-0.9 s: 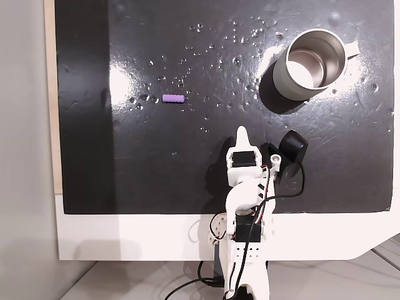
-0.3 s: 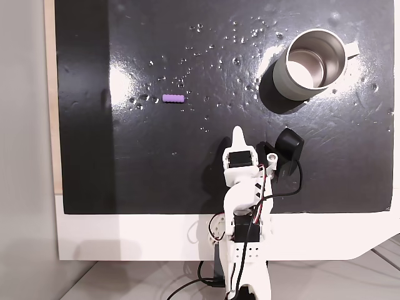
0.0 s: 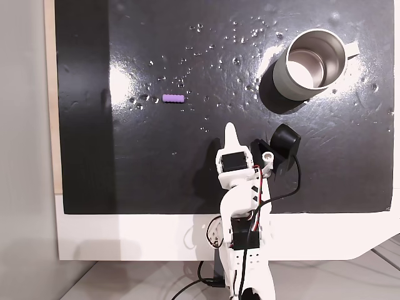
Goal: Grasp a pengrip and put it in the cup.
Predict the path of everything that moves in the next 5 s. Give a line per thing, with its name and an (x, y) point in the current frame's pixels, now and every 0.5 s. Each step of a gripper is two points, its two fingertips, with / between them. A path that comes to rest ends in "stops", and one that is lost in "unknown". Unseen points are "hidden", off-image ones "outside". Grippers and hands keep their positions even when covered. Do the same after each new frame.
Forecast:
gripper: (234, 125)/(234, 125) (218, 109)/(218, 109) (188, 90)/(188, 90) (168, 99)/(168, 99) (163, 99)/(161, 82) (167, 106)/(165, 88) (171, 111)/(169, 93) (173, 111)/(172, 95) (177, 110)/(176, 100) (177, 109)/(177, 109) (171, 102)/(171, 102)

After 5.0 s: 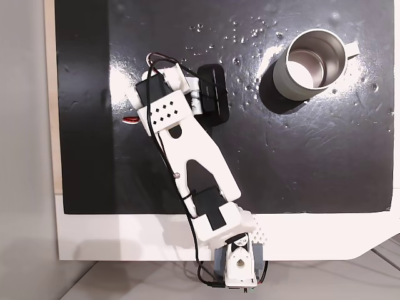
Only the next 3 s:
purple pen grip: hidden hidden (281, 103) (321, 84) (331, 61) (312, 67) (311, 73)
gripper: (171, 102)/(171, 102) (202, 99)/(202, 99) (280, 108)/(280, 108) (320, 88)/(320, 88) (337, 61)/(337, 61) (338, 57)/(353, 29) (337, 57)/(352, 27)

